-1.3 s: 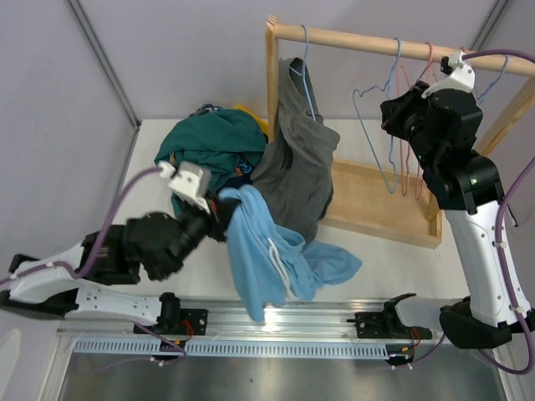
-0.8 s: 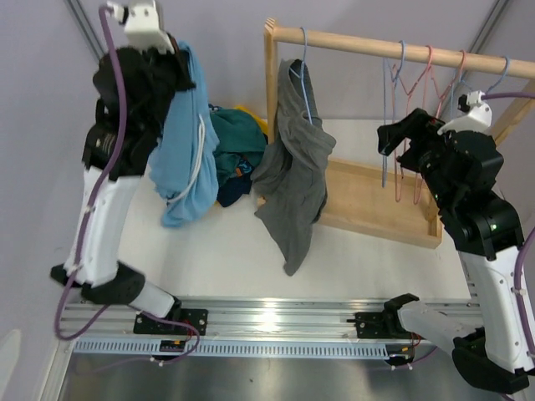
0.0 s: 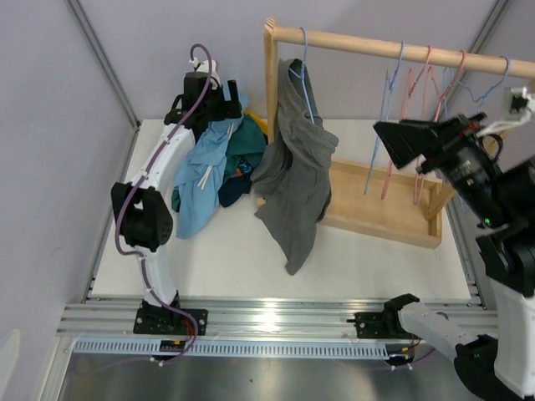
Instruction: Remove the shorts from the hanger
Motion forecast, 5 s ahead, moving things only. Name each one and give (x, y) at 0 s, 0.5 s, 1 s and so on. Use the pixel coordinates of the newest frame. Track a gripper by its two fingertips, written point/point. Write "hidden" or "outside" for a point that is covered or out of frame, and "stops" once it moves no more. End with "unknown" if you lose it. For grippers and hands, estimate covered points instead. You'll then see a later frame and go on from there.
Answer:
light blue shorts: (205, 167) (205, 163) (205, 156) stops
grey shorts: (295, 167) (293, 168) (289, 169) (295, 167) (304, 173) (303, 177) (308, 176) (329, 211) (329, 211) (311, 221) (297, 238)
blue wire hanger: (306, 99) (303, 98) (297, 98) (302, 96) (313, 101) (309, 117) (323, 117) (345, 145) (355, 152) (369, 148) (352, 109)
robot's left gripper: (214, 109)/(241, 107) (191, 143)/(224, 148) (183, 189)/(214, 196) (195, 189)/(224, 198) (297, 202)/(319, 233) (345, 227)/(367, 265) (356, 230)/(356, 230) (364, 298)/(364, 298) (355, 275)/(355, 275) (296, 174)/(296, 174) (280, 241)/(280, 241)
robot's right gripper: (375, 119)/(398, 118) (279, 101)/(306, 102) (291, 102)/(294, 102) (296, 102)/(296, 102) (318, 109)/(318, 109) (310, 126)/(310, 126) (325, 125)/(325, 125) (344, 123)/(344, 123) (354, 135)/(354, 135) (375, 141)/(375, 141) (359, 83)/(359, 83)

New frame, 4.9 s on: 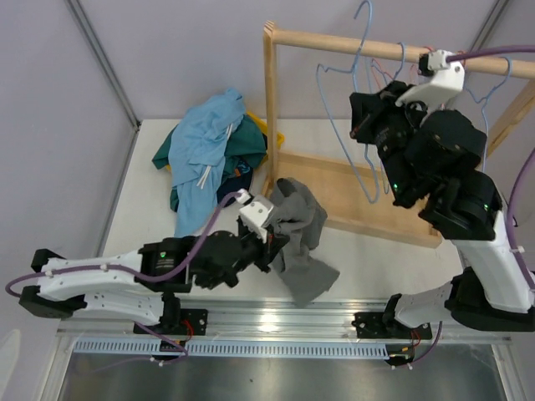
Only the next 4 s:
light blue shorts: (203, 156) (203, 156) (203, 156) (203, 159) (201, 167) stops
grey shorts: (299, 238) (289, 239) (250, 189) (206, 129) (214, 142) (213, 139) stops
blue wire hanger: (354, 109) (342, 109) (336, 108) (335, 108) (344, 114) (344, 112) (334, 110) (334, 109) (340, 109)
robot's left gripper: (288, 235)/(288, 235) (272, 232)/(272, 232) (200, 99)/(200, 99) (221, 58)/(221, 58) (223, 116)/(248, 113) (154, 107)/(190, 110) (166, 203)/(196, 204) (160, 208)/(191, 208) (166, 210)/(197, 210)
robot's right gripper: (359, 94)/(359, 94) (342, 99)/(342, 99) (340, 127)/(370, 135) (357, 175)/(387, 184) (367, 177)/(398, 188) (382, 184)/(412, 190) (391, 221)/(416, 223) (404, 223)/(430, 228) (401, 224)/(429, 229)

